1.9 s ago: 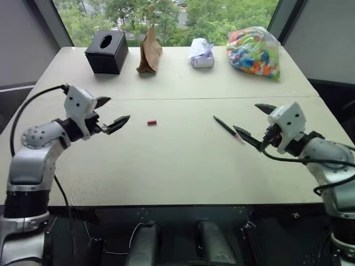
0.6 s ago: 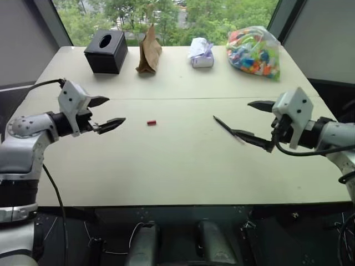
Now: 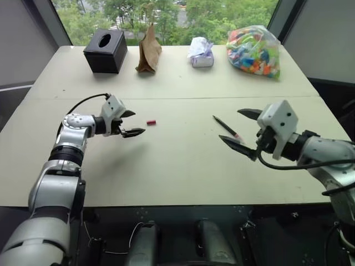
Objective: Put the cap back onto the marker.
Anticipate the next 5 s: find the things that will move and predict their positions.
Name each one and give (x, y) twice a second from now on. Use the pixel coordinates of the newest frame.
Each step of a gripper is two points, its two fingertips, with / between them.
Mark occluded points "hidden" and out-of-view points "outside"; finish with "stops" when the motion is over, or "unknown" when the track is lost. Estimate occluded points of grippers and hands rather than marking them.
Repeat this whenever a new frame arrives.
red marker cap: (151, 122) (151, 122) (151, 122) (154, 123) (155, 122) (146, 119) (143, 117) (144, 117) (149, 121) (161, 128) (172, 127)
thin black marker: (229, 130) (229, 130) (229, 130) (229, 130) (229, 130) (229, 130) (229, 130) (227, 130) (226, 130) (228, 127) (217, 130)
left gripper: (136, 114)/(146, 130) (144, 112)/(154, 129) (148, 115)/(158, 130) (154, 121)/(156, 125) (154, 120)/(157, 124) (145, 117)/(148, 121) (142, 115)/(145, 119) (144, 115)/(146, 120) (149, 118)/(152, 123) (161, 125)/(163, 130) (172, 125)/(173, 130)
right gripper: (237, 111)/(219, 135) (240, 115)/(220, 138) (244, 114)/(222, 137) (247, 112)/(225, 135) (245, 108)/(223, 130) (235, 116)/(217, 131) (229, 120)/(213, 132) (224, 123)/(216, 129) (222, 124)/(219, 127) (221, 123)/(219, 127) (211, 126)/(209, 130)

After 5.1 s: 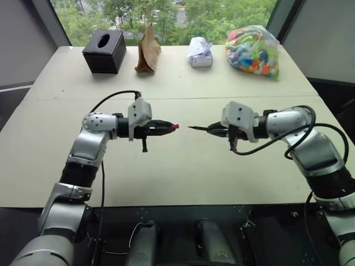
red marker cap: (174, 127) (174, 128) (175, 130) (175, 131) (177, 131) (175, 136) (174, 140) stops
thin black marker: (215, 131) (206, 134) (206, 134) (207, 133) (204, 134) (201, 137) (197, 140) (195, 140) stops
left gripper: (174, 125)/(175, 130) (175, 125)/(176, 131) (176, 127)/(177, 133) (175, 128)/(176, 133) (178, 128)/(179, 134) (177, 133)/(177, 138) (176, 138)/(175, 143) stops
right gripper: (208, 127)/(206, 131) (200, 130)/(199, 135) (200, 131)/(199, 135) (201, 130)/(200, 134) (199, 130)/(197, 135) (196, 134)/(195, 139) (193, 138)/(192, 142) (191, 137)/(190, 142) stops

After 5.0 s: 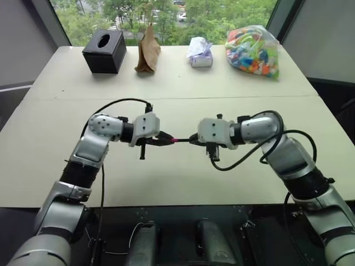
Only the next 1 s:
red marker cap: (172, 140) (216, 122) (264, 111)
thin black marker: (194, 140) (233, 129) (274, 123)
left gripper: (175, 138)/(174, 143) (171, 128)/(174, 145) (169, 120)/(175, 147)
right gripper: (189, 138)/(189, 142) (229, 125)/(228, 129) (271, 118)/(268, 121)

